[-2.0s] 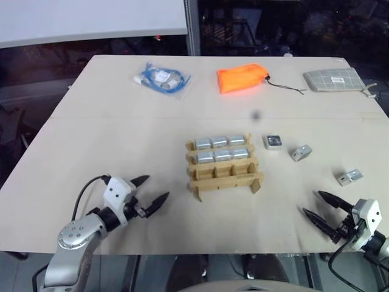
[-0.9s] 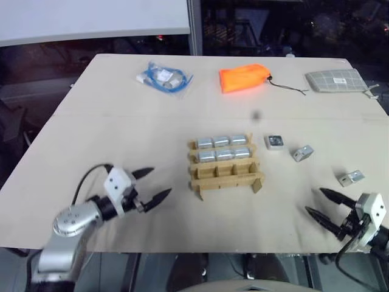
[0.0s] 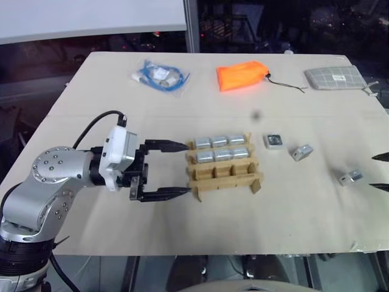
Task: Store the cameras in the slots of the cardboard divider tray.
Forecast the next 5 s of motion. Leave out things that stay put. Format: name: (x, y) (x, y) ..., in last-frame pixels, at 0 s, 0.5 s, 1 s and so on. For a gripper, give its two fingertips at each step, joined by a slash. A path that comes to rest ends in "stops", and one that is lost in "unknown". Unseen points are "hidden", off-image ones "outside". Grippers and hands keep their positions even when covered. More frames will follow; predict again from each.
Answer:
small silver camera: (351, 178) (348, 175) (347, 174) (326, 164) (260, 136) (205, 150) (199, 161) (202, 169) (202, 171) stops
left gripper: (190, 148)/(191, 189) (187, 152)/(190, 192) (186, 152)/(189, 192) (183, 150)/(187, 189) (174, 147)/(178, 184) (154, 143)/(161, 178) (152, 143)/(160, 178) (153, 142)/(161, 177) (158, 140)/(166, 175) (165, 138)/(172, 174) (180, 136)/(186, 174)
right gripper: (371, 158)/(368, 184) (363, 156)/(364, 182) (345, 161)/(349, 182) (328, 159)/(327, 169) (261, 131)/(249, 142) (209, 144)/(200, 156) (204, 153)/(201, 167) (205, 161)/(203, 174) (223, 148)/(222, 166) (250, 127)/(250, 154) (288, 132)/(292, 160)

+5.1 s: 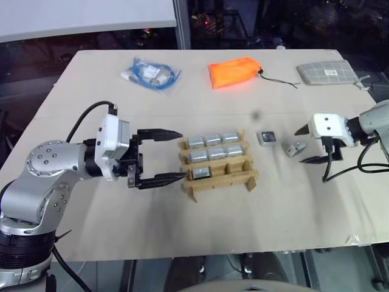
small silver camera: (296, 148) (297, 149) (297, 150) (248, 144) (224, 160) (222, 166) (221, 170) stops
small silver camera: (268, 139) (269, 139) (268, 138) (269, 139) hidden hidden hidden (269, 139) (269, 139) (265, 135) (250, 126)
left gripper: (183, 136)/(188, 174) (184, 138)/(188, 176) (184, 138)/(188, 176) (179, 139)/(184, 176) (178, 139)/(182, 176) (177, 139)/(182, 176) (176, 138)/(182, 175) (176, 138)/(182, 174) (175, 136)/(181, 172) (176, 135)/(184, 168) (190, 126)/(205, 144)
right gripper: (294, 134)/(299, 162) (295, 135)/(303, 161) (297, 144)/(299, 153) (251, 138)/(249, 150) (227, 152)/(227, 166) (225, 155)/(228, 173) (233, 143)/(237, 167) (253, 120)/(253, 145) (266, 125)/(264, 146) (264, 128)/(262, 144) (248, 118)/(246, 136)

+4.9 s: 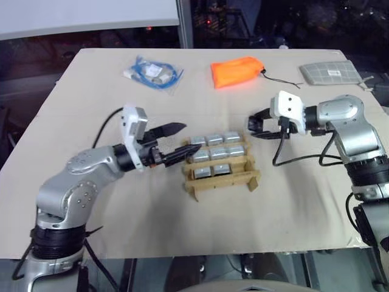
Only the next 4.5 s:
small silver camera: (255, 125) (231, 132) (226, 131) (224, 131) (224, 133) (230, 147) (244, 158) (246, 163) (246, 166) (244, 166)
left gripper: (187, 125)/(202, 145) (204, 130)/(219, 138) (213, 133)/(221, 135) (219, 133)/(222, 134) (219, 133)/(222, 134) (226, 139)/(230, 150) (239, 150)/(243, 161) (241, 155)/(245, 168) (242, 150)/(240, 173) (238, 105)/(247, 135)
right gripper: (253, 117)/(250, 134) (229, 122)/(228, 144) (222, 121)/(223, 143) (221, 121)/(222, 144) (221, 120)/(223, 158) (272, 142)/(272, 176) (280, 146)/(276, 181) (283, 145)/(277, 179) (281, 142)/(274, 176) (280, 143)/(273, 176)

